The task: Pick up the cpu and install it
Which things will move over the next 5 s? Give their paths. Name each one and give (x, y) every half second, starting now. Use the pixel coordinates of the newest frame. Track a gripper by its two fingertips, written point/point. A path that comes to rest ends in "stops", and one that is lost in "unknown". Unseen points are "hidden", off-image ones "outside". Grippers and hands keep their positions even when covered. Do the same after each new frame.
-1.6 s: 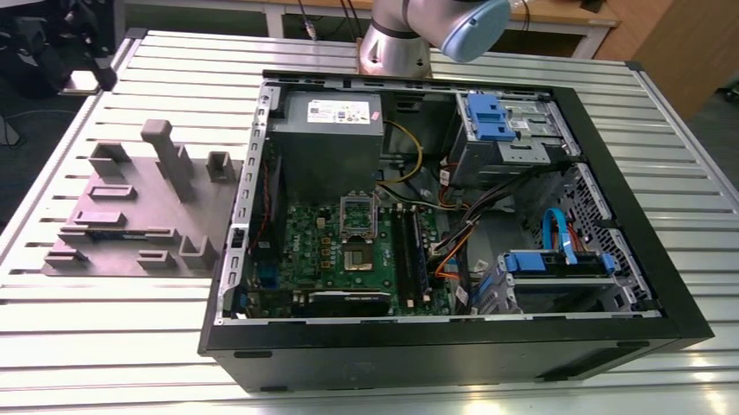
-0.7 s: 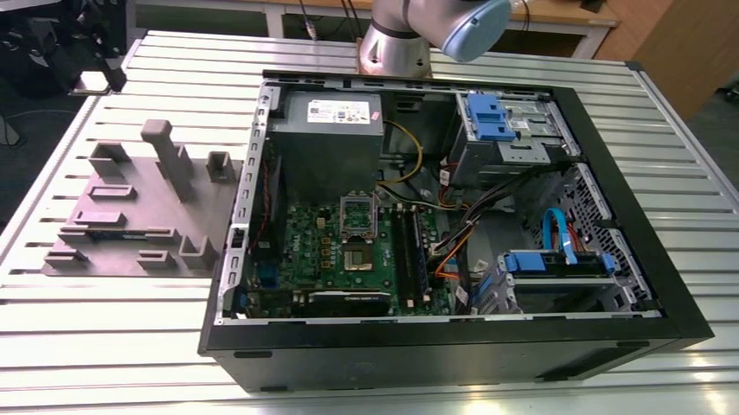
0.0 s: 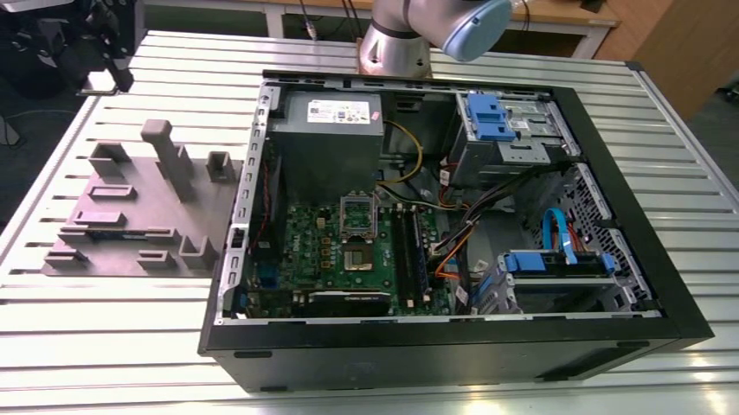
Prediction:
square silver CPU chip: (98, 84) (98, 84) (97, 86) (99, 89) (105, 91) (115, 91) (124, 92) (134, 92) (139, 92) stops
gripper: (123, 90)/(83, 89) (124, 90)/(84, 89) (123, 92)/(82, 91) (121, 97)/(80, 96) (129, 98)/(88, 97) (139, 98)/(99, 97) (150, 98)/(109, 97) (158, 99)/(118, 97) (164, 99)/(124, 98) stops

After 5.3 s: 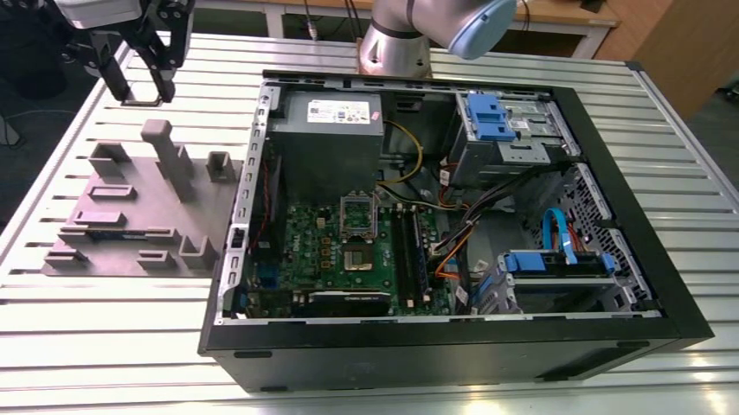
square silver CPU chip: (142, 93) (142, 93) (144, 93) (145, 94) (147, 95) (154, 95) (162, 95) (172, 95) (181, 96) (188, 96) (195, 97)
gripper: (166, 100)/(126, 99) (167, 100)/(127, 99) (168, 100)/(128, 99) (168, 100)/(128, 99) (170, 100)/(130, 99) (176, 100)/(137, 99) (184, 100)/(144, 99) (193, 101)/(154, 100) (203, 101)/(163, 100) (212, 101)/(172, 100) (218, 102)/(179, 100)

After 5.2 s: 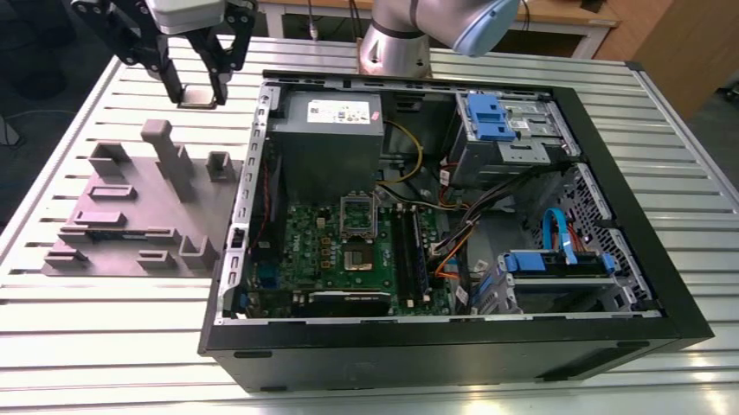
square silver CPU chip: (197, 97) (202, 97) (205, 97) (207, 97) (211, 97) (214, 97) (218, 97) (221, 98) (225, 98) (231, 98) (238, 98)
gripper: (220, 102)/(181, 100) (225, 102)/(186, 101) (228, 102)/(189, 101) (230, 102)/(191, 101) (233, 102)/(194, 101) (236, 102)/(197, 101) (240, 102)/(201, 101) (243, 102)/(205, 101) (246, 102)/(208, 101) (257, 103)/(219, 101) (262, 103)/(223, 102)

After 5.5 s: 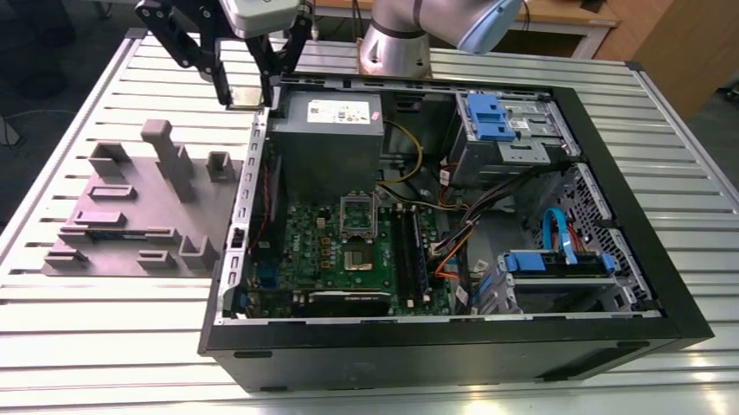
square silver CPU chip: (245, 98) (245, 98) (246, 98) (248, 98) (251, 98) (255, 99) (258, 99) (260, 100) (262, 103) (263, 106) (265, 109)
gripper: (267, 103)/(228, 102) (268, 103)/(229, 102) (268, 103)/(229, 102) (269, 103)/(230, 102) (277, 103)/(239, 102) (280, 103)/(241, 102) (280, 103)/(242, 102) (281, 103)/(243, 102) (280, 106)/(242, 105) (280, 111)/(241, 110) (286, 113)/(247, 111)

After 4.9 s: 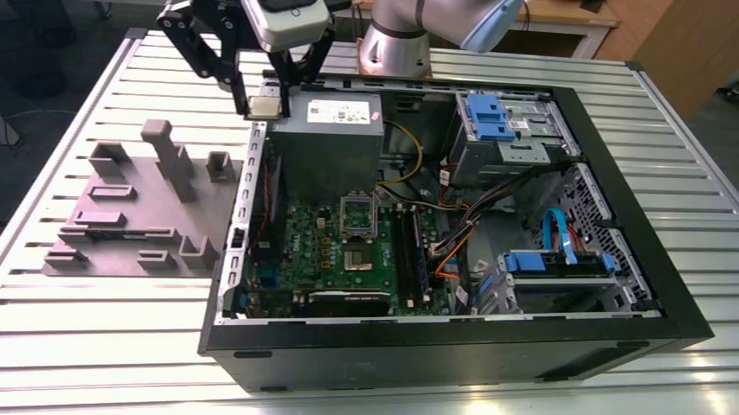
square silver CPU chip: (264, 108) (270, 109) (275, 110) (280, 111) (284, 112) (288, 113) (293, 113) (297, 114) (301, 115) (306, 115) (311, 115)
gripper: (284, 113)/(246, 111) (292, 113)/(254, 112) (298, 114)/(260, 112) (300, 116)/(262, 114) (303, 117)/(264, 116) (307, 118)/(269, 116) (312, 118)/(274, 117) (317, 119)/(278, 117) (321, 119)/(283, 117) (326, 120)/(288, 118) (330, 120)/(292, 118)

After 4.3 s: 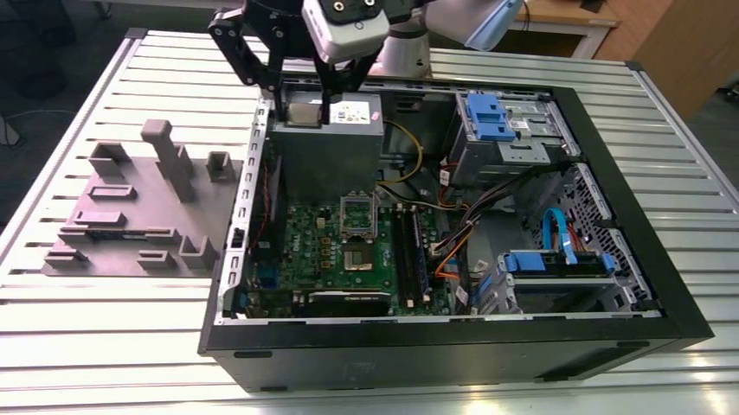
square silver CPU chip: (304, 115) (309, 115) (314, 116) (318, 116) (323, 116) (328, 117) (333, 118) (335, 118) stops
gripper: (324, 119)/(286, 117) (328, 120)/(290, 118) (333, 120)/(295, 118) (338, 120)/(300, 118) (342, 121)/(305, 119) (347, 121)/(310, 119) (352, 121)/(314, 119) (356, 122)/(318, 120) stops

